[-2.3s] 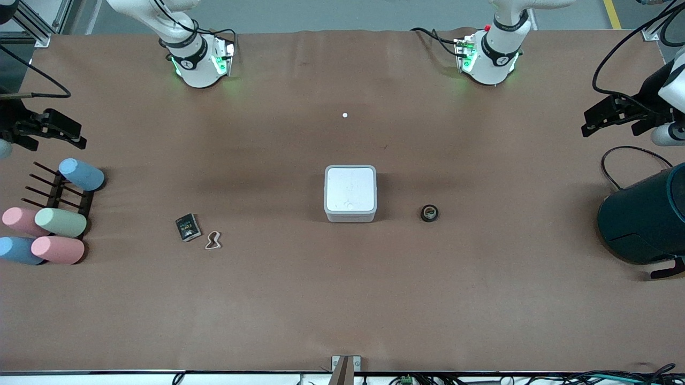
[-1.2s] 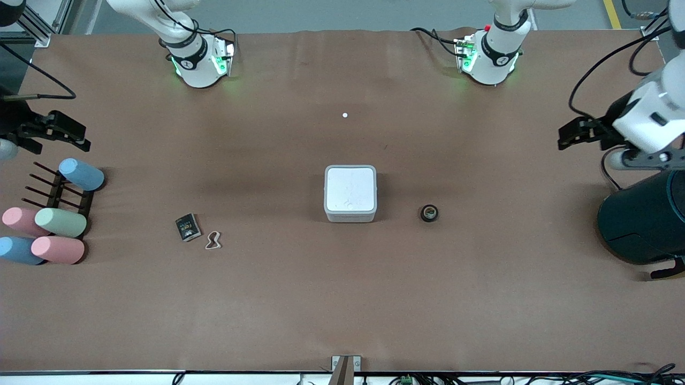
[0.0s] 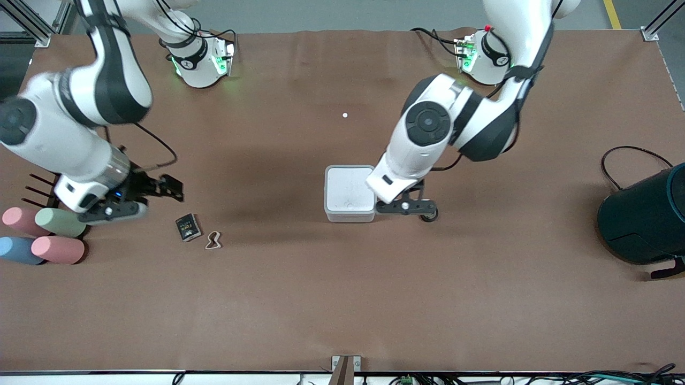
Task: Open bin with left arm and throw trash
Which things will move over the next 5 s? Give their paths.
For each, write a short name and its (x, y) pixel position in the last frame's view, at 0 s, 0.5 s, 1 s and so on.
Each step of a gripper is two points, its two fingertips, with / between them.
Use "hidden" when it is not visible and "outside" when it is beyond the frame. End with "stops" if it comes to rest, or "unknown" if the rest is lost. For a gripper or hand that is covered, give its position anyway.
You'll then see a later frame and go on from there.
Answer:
white bin lid: (350, 189) (350, 189) (350, 189) (350, 189) (350, 176) (350, 164) stops
pale rubber band: (213, 241) (213, 241) (213, 241) (213, 241) (213, 241) (224, 241) (246, 241) (299, 218) (338, 198) (362, 192) (365, 199)
robot's left gripper: (389, 194)/(389, 194) (364, 207)/(364, 207) (353, 203)/(354, 203) (352, 204)/(352, 204) (384, 206)/(385, 205) (437, 220)/(456, 220) (414, 213)/(443, 214) (415, 209)/(438, 210) (415, 212)/(439, 213) (420, 213)/(436, 213) (429, 214)/(447, 214)
robot's right gripper: (148, 205)/(181, 199) (184, 227)/(213, 223) (196, 238)/(223, 235) (201, 239)/(221, 237) (206, 239)/(222, 237) (212, 240)/(215, 239) (242, 239)/(243, 239) (303, 213)/(305, 214) (345, 192)/(346, 192) (339, 188)/(357, 192) (287, 211)/(314, 218)

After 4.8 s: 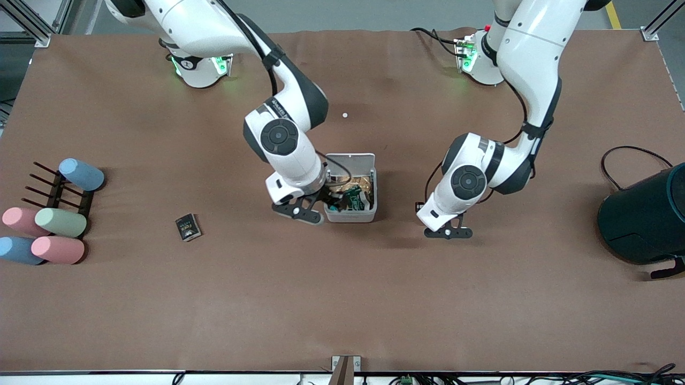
small black packet: (188, 227) (188, 227) (188, 227) (188, 227) (188, 227) (188, 227) (188, 227) (199, 227) (234, 221) (282, 207) (326, 194)
robot's left gripper: (426, 214)/(442, 214) (413, 208)/(431, 207) (355, 192)/(373, 193) (345, 199)/(363, 199) (339, 200)/(365, 199) (351, 205)/(383, 203) (471, 210)/(511, 209) (551, 172)/(594, 174) (558, 142)/(603, 140) (581, 141)/(626, 137) (588, 140)/(634, 135)
robot's right gripper: (311, 202)/(338, 209) (255, 221)/(282, 224) (234, 224)/(261, 222) (192, 227)/(219, 219) (170, 232)/(197, 222) (176, 237)/(201, 227) (178, 239)/(197, 230) (188, 235)/(198, 231) (234, 228)/(244, 226) (290, 213)/(300, 215) (318, 201)/(329, 203)

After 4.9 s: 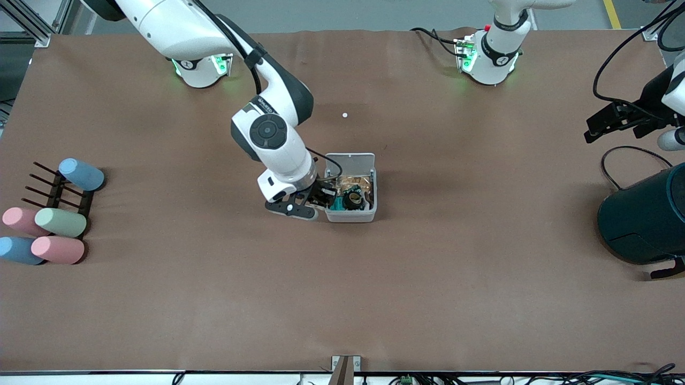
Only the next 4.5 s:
small black packet: (323, 195) (343, 189) (337, 189) stops
robot's left gripper: (588, 140)/(634, 135) (596, 140)/(641, 135) (595, 139)/(640, 135) (594, 138)/(641, 137) (599, 136)/(648, 135) stops
robot's right gripper: (315, 203)/(326, 205) (332, 194)/(346, 197) (320, 196)/(349, 203) (282, 222)/(312, 224) (208, 239)/(239, 236) (122, 228)/(160, 227) (47, 164)/(93, 168) (2, 121)/(50, 127) (13, 124)/(60, 130) (33, 136)/(78, 140)

